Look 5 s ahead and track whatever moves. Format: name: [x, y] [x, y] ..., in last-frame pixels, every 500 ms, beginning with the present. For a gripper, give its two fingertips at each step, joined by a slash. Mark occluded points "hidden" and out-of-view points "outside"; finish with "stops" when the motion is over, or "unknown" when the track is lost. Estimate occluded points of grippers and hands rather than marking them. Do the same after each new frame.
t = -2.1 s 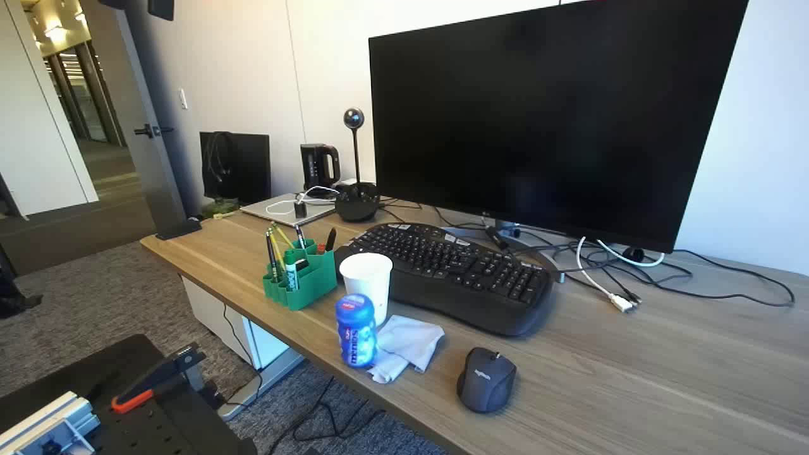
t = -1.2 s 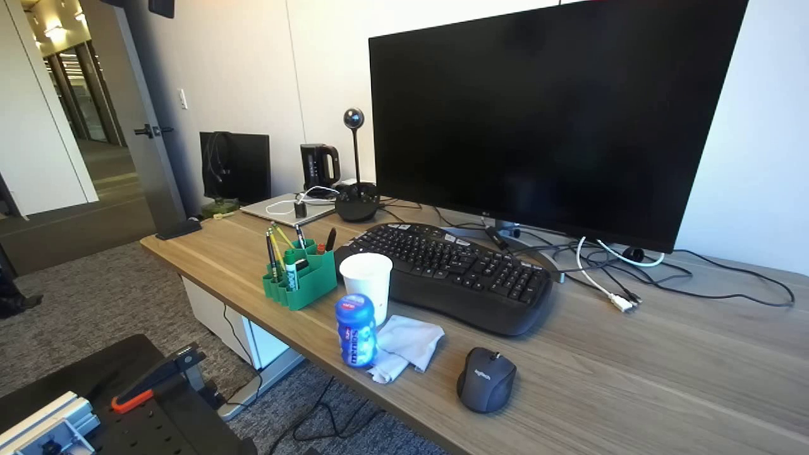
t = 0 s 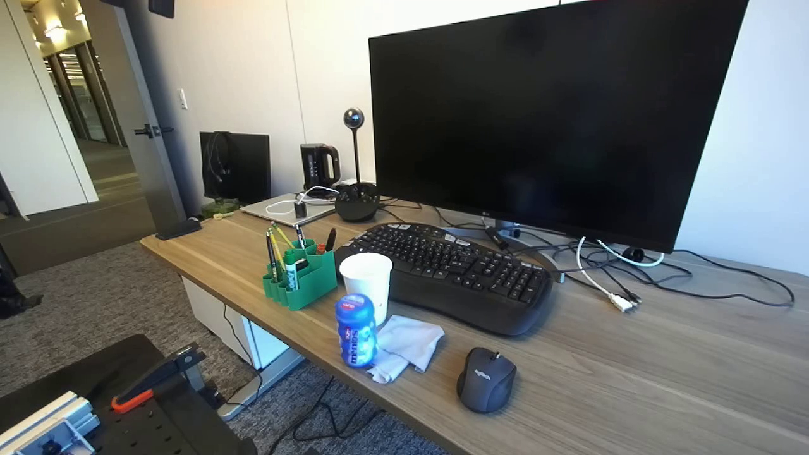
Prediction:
gripper: [158, 12]/[111, 1] [160, 13]/[112, 2] [174, 22]/[127, 14] [197, 19]/[150, 19] [218, 18]/[170, 24] [224, 16]/[177, 22] [229, 20]/[181, 27] [286, 69]/[232, 80] [301, 122]/[229, 124] [300, 126]/[227, 127] [329, 143]/[265, 144]

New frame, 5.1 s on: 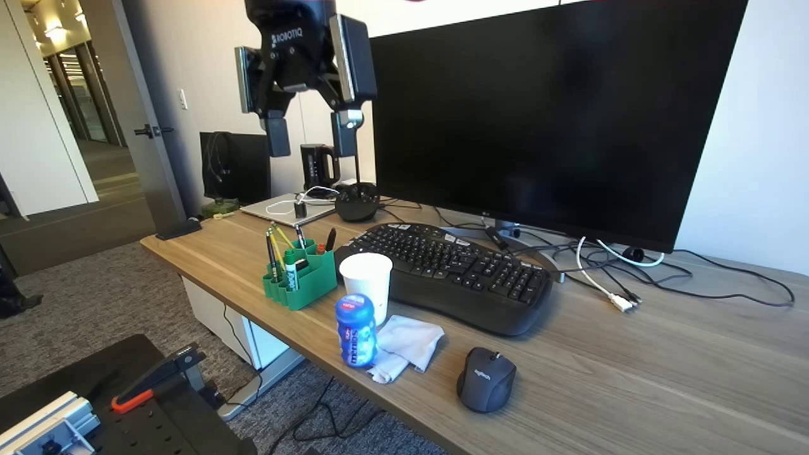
gripper: [343, 155]/[281, 155] [389, 209]/[324, 203] [428, 259]/[355, 249] [430, 260]/[357, 249] [430, 288]/[365, 273] [456, 299]/[398, 283] [470, 291]/[413, 273] [464, 302]/[406, 281] [456, 305]/[399, 284] [452, 303]/[395, 284] [488, 297]/[427, 278]

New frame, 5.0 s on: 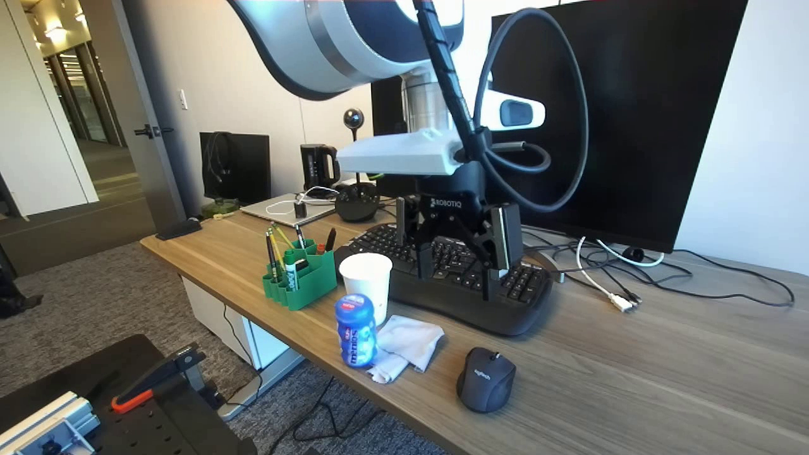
gripper: [488, 297]/[427, 278] [497, 299]/[435, 279] [496, 301]/[435, 281] [504, 320]/[443, 298] [517, 333]/[456, 309] [520, 346]/[460, 321] [521, 356]/[461, 330] [521, 353]/[462, 328] [517, 363]/[460, 336] [515, 377]/[460, 349] [518, 384]/[464, 356]

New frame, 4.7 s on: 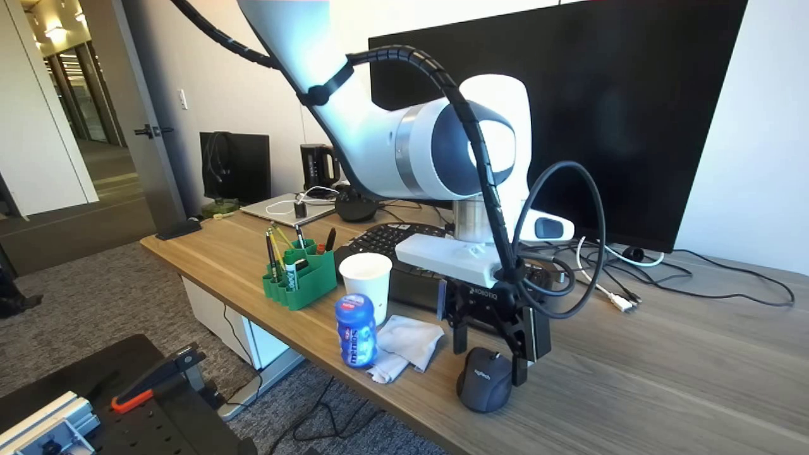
gripper: [516, 382]/[461, 353] [519, 384]/[465, 356] [519, 384]/[464, 356] [509, 404]/[455, 373] [513, 402]/[458, 373] [517, 397]/[462, 368] [516, 397]/[464, 370] [509, 396]/[470, 376] [520, 392]/[465, 364] [519, 387]/[461, 362] [526, 384]/[463, 361]

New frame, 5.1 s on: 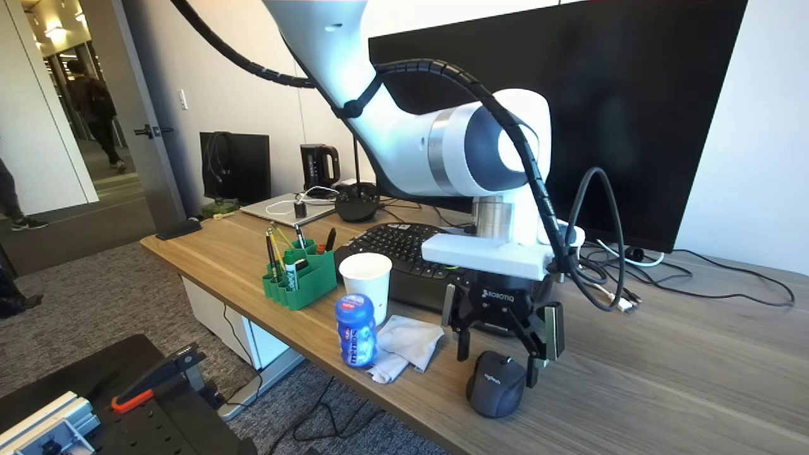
gripper: [527, 384]/[464, 361] [532, 385]/[468, 361] [536, 383]/[471, 359] [553, 384]/[485, 361] [555, 395]/[483, 368] [548, 400]/[476, 368] [546, 397]/[475, 364] [535, 389]/[468, 357] [534, 388]/[468, 356] [535, 388]/[471, 356] [532, 396]/[469, 363]

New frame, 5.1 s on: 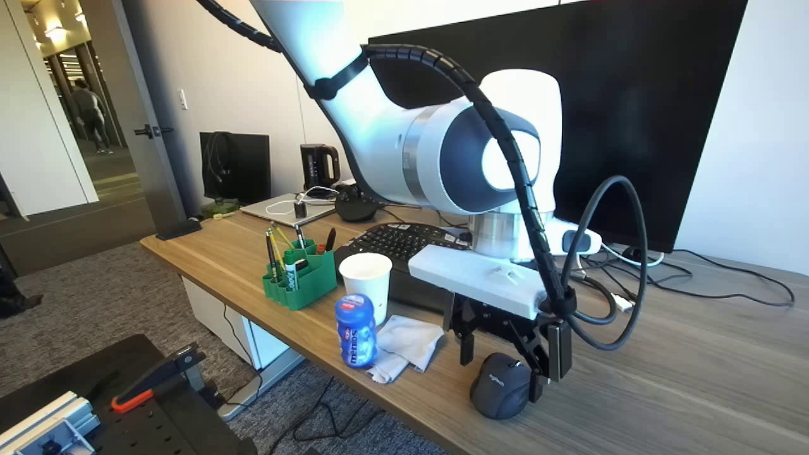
gripper: [531, 397]/[468, 364] [530, 400]/[469, 368] [526, 402]/[466, 370] [526, 404]/[468, 371] [530, 405]/[471, 371] [530, 406]/[478, 375] [527, 401]/[486, 377] [528, 401]/[485, 376] [536, 404]/[479, 370] stops

